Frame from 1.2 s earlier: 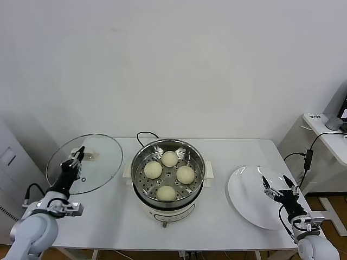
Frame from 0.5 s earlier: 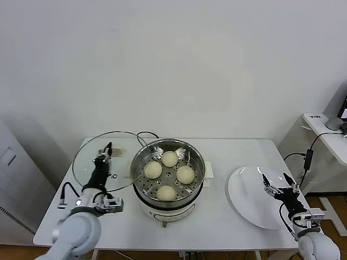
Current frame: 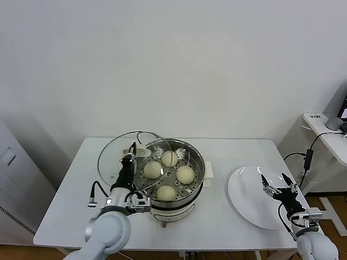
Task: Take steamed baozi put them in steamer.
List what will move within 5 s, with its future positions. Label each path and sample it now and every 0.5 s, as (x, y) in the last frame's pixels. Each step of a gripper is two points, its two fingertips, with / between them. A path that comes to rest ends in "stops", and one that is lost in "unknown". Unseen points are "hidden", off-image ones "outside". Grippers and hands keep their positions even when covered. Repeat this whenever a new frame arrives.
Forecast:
glass lid with white handle: (135, 161) (152, 161) (162, 166) (165, 168) (168, 170) stops
robot's left gripper: (133, 143)/(133, 144) (150, 143)/(150, 144) (162, 147)/(162, 148) (167, 150)/(167, 151) (168, 152)/(168, 153) (167, 154)/(168, 158) (168, 152)/(178, 168) (132, 128)/(155, 140) (90, 146)/(112, 148) (85, 156)/(105, 155) (86, 160)/(106, 159)
robot's right gripper: (282, 174)/(262, 174) (281, 174)/(261, 174) (281, 174)/(261, 175) (280, 174)/(261, 175) (280, 175)/(261, 175) (280, 175)/(261, 175) (279, 171)/(259, 172) (275, 170)/(256, 170) (272, 169)/(253, 169) (269, 170)/(250, 170) (270, 173)/(251, 173)

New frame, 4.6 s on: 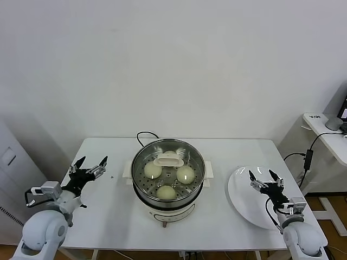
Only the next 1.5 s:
robot's left gripper: (85, 157)/(106, 156) (86, 161)/(106, 160) (83, 165)/(103, 163) (82, 172)/(103, 171)

